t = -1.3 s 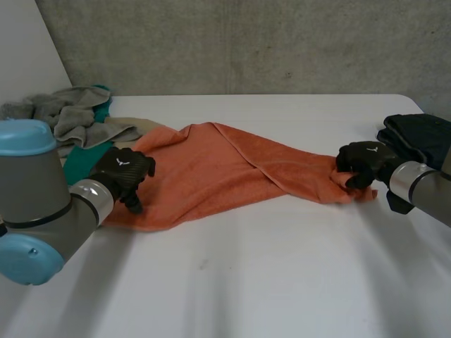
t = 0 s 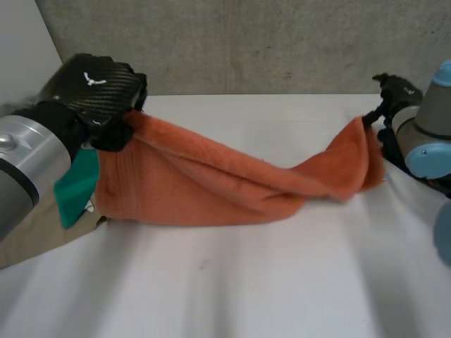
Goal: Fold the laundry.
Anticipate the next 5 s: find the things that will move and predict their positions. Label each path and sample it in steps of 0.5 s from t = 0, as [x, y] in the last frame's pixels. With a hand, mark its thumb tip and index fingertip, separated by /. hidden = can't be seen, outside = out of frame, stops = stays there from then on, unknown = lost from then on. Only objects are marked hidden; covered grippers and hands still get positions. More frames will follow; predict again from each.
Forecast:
orange towel: [225, 177] [202, 159] [200, 157] [203, 159] [206, 161] [206, 147] [206, 129] [206, 111] [196, 158] [239, 80] [256, 79]
left robot hand: [129, 132]/[137, 115] [159, 58]/[163, 33] [162, 45]/[165, 18] [158, 47]/[161, 19] [154, 49]/[157, 21] outside outside outside [85, 30]/[82, 8] outside outside
right robot hand: [364, 123]/[374, 79] [385, 128]/[371, 106] [367, 149]/[352, 132] [339, 174]/[328, 158] [310, 199]/[304, 184] [301, 210]/[301, 185] [297, 218]/[305, 181] [292, 225]/[308, 176] [390, 112]/[391, 94] outside outside

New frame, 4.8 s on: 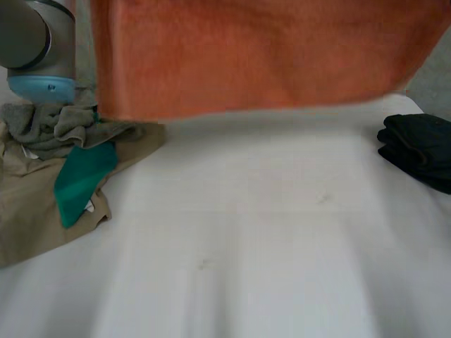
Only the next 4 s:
orange towel: [261, 39] [252, 123] [246, 163] [246, 164] [248, 164] [253, 166] [273, 189] [274, 137] [266, 141]
left robot hand: outside [140, 185]/[147, 169] [132, 189]/[141, 164] [121, 208]/[134, 174] [129, 205]/[143, 168] [125, 201]/[131, 184] [106, 237]/[129, 215] [121, 92]/[132, 76] [129, 146]/[138, 127]
right robot hand: outside [378, 194]/[368, 173] [383, 187]/[370, 167] [381, 174]/[377, 161] [382, 179]/[379, 168] [396, 182]/[392, 172] [447, 219]/[434, 206] [440, 119]/[433, 101] [415, 143]/[411, 129]

